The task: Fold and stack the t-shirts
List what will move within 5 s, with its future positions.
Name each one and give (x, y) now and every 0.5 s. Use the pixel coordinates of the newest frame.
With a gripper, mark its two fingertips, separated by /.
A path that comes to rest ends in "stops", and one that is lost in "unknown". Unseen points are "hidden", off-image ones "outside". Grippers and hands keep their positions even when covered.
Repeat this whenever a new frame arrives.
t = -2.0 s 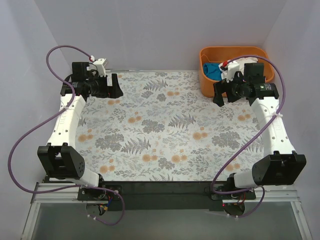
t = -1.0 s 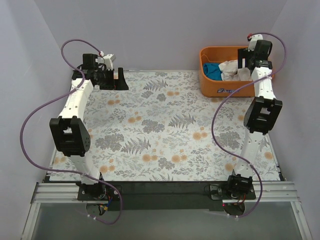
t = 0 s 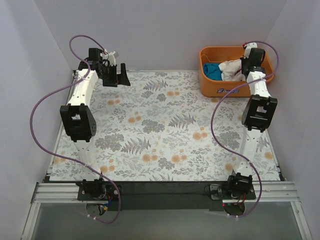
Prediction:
white t-shirt with red print: (240, 71) (237, 52) (205, 63) (178, 100) (173, 119) (173, 119) (151, 116) (147, 113) (148, 114) (153, 121) (155, 146)
robot's left gripper: (117, 86)/(131, 85) (118, 83)/(131, 80) (107, 75)/(118, 69) (107, 94)/(118, 94) (137, 108)/(146, 110) (148, 129)/(153, 129) (122, 109)/(123, 109) (108, 102)/(117, 103) (119, 123)/(130, 124) (117, 132)/(118, 132) (113, 122)/(119, 124)
robot's right gripper: (247, 68)/(247, 68) (254, 9)/(254, 9) outside (191, 97)/(205, 84) (186, 104)/(193, 98) (186, 125)/(190, 120) (181, 141)/(182, 137) (182, 102)/(186, 97) (174, 107)/(180, 101) (191, 126)/(191, 126) (203, 133)/(206, 125)

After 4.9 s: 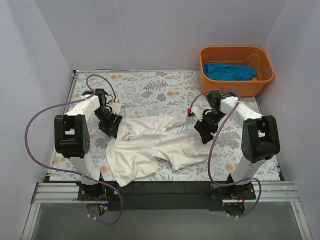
white t-shirt with red print: (155, 146) (155, 146) (155, 146) (151, 139) (147, 143) (147, 143) (146, 140) (137, 134) (130, 131) stops
robot's left gripper: (111, 136)/(116, 138) (142, 109)/(148, 113) (147, 120)/(148, 121) (116, 109)/(117, 109) (107, 133)/(115, 136) (116, 109)/(123, 110) (125, 111)/(126, 111) (83, 92)/(84, 92) (90, 103)/(91, 103) stops
robot's right gripper: (203, 143)/(206, 135) (198, 133)/(203, 126) (203, 140)/(205, 138) (207, 118)/(207, 118) (206, 139)/(209, 129) (209, 132)/(213, 127) (208, 132)/(213, 127) (204, 130)/(210, 125) (176, 108)/(182, 101) (153, 102)/(159, 93) (149, 100)/(156, 92)

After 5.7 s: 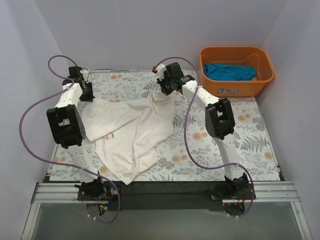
white t-shirt with red print: (130, 131) (133, 122) (136, 106) (142, 81) (147, 62) (148, 92) (155, 137) (157, 145) (156, 143) (155, 142) (153, 142)
robot's left gripper: (91, 101)/(92, 101) (79, 72)/(80, 72) (73, 75)/(74, 74) (58, 34)/(59, 33) (20, 11)/(23, 11) outside (63, 58)/(65, 59) (100, 90)/(101, 91) (95, 75)/(102, 76) (98, 110)/(104, 111) (98, 136)/(103, 136)
robot's right gripper: (163, 91)/(163, 91) (187, 63)/(187, 63) (191, 72)/(191, 72) (198, 34)/(198, 34) (240, 21)/(240, 21) (276, 25)/(276, 25) (213, 59)/(213, 59) (192, 92)/(192, 92) (186, 88)/(196, 76) (193, 110)/(199, 97) (201, 132)/(205, 121)

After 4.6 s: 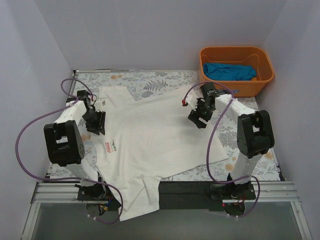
robot's left gripper: (99, 134)/(105, 134) (95, 130)/(99, 130) (95, 130)/(99, 131) (97, 97)/(102, 97) (100, 93)/(105, 93) (103, 95)/(107, 95) (103, 95)/(108, 95) (103, 95)/(108, 95) (102, 94)/(107, 94) (102, 90)/(107, 90) (106, 91)/(111, 91)
robot's right gripper: (199, 127)/(203, 116) (203, 137)/(207, 126) (204, 152)/(206, 142) (194, 104)/(198, 95) (194, 99)/(197, 95) (198, 101)/(202, 97) (198, 101)/(205, 97) (196, 97)/(204, 94) (196, 99)/(204, 96) (198, 101)/(199, 101) (198, 104)/(198, 104)

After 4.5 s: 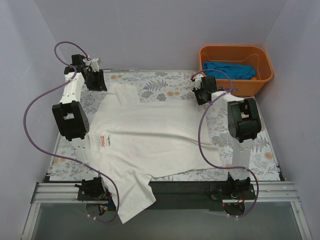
white t-shirt with red print: (150, 143) (150, 143) (150, 143) (150, 140) (150, 138) (150, 137) (150, 138) (151, 145) (152, 148) stops
robot's left gripper: (102, 90)/(107, 90) (106, 91)/(112, 91) (109, 88)/(116, 88) (114, 86)/(115, 86) (112, 71)/(113, 72) (107, 69)/(108, 70) (104, 80)/(105, 80) (104, 104)/(105, 104) (108, 131)/(108, 131) (104, 125)/(105, 126) (98, 118)/(99, 119)
robot's right gripper: (198, 101)/(199, 101) (198, 104)/(198, 104) (198, 106)/(198, 106) (198, 102)/(198, 102) (199, 94)/(199, 94) (200, 86)/(200, 86) (199, 90)/(199, 90) (203, 96)/(203, 96) (202, 105)/(202, 105) (204, 110)/(204, 110) (206, 109)/(206, 109)

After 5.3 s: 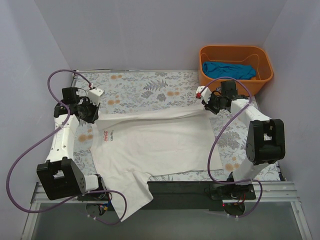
robot's left gripper: (97, 117)/(98, 117) (100, 135)/(103, 137) (111, 124)/(116, 126) (116, 125)/(121, 127) (117, 123)/(122, 125) (117, 119)/(121, 120) (117, 119)/(122, 121) (120, 121)/(121, 121) (121, 133)/(122, 134) (121, 144)/(121, 144) (120, 144)/(121, 144)
robot's right gripper: (206, 108)/(206, 108) (205, 122)/(208, 114) (201, 113)/(203, 108) (202, 122)/(203, 116) (203, 122)/(204, 117) (204, 123)/(205, 118) (206, 125)/(207, 118) (207, 124)/(208, 120) (208, 123)/(208, 123) (209, 124)/(210, 121) (209, 121)/(210, 114)

